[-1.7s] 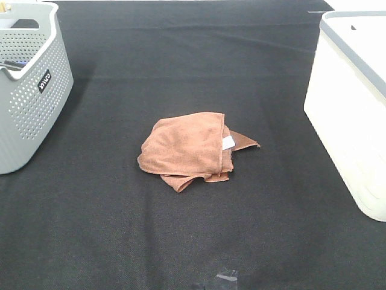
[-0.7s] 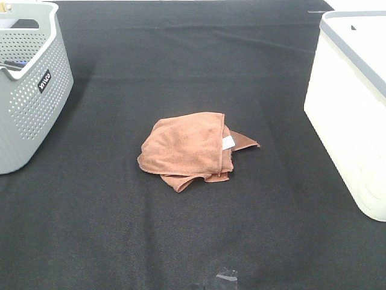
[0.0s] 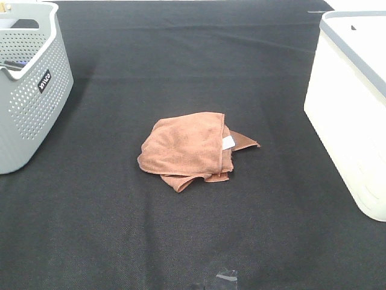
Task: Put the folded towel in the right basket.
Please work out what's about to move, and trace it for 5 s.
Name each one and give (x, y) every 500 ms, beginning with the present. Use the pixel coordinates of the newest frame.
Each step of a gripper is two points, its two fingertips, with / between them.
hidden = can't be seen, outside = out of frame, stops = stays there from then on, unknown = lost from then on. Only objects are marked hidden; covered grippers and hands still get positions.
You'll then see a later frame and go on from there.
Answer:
black robot gripper: outside outside outside outside outside outside outside (231, 93)/(282, 107) (217, 125)/(260, 139) (218, 139)/(261, 151) (217, 143)/(259, 154)

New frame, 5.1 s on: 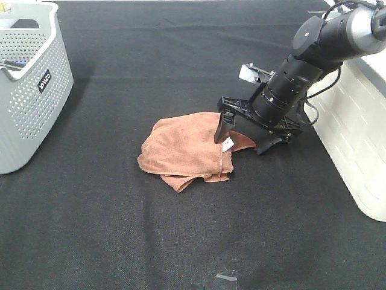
folded orange-brown towel: (190, 149) (184, 151) (179, 153) (182, 121) (267, 37) (338, 27) (381, 41) hidden hidden hidden hidden
black robot gripper: (217, 142)/(258, 154) (185, 141)/(229, 150) (172, 146)/(199, 149) (176, 112)/(185, 111) outside outside outside outside outside outside (368, 43)/(385, 47)

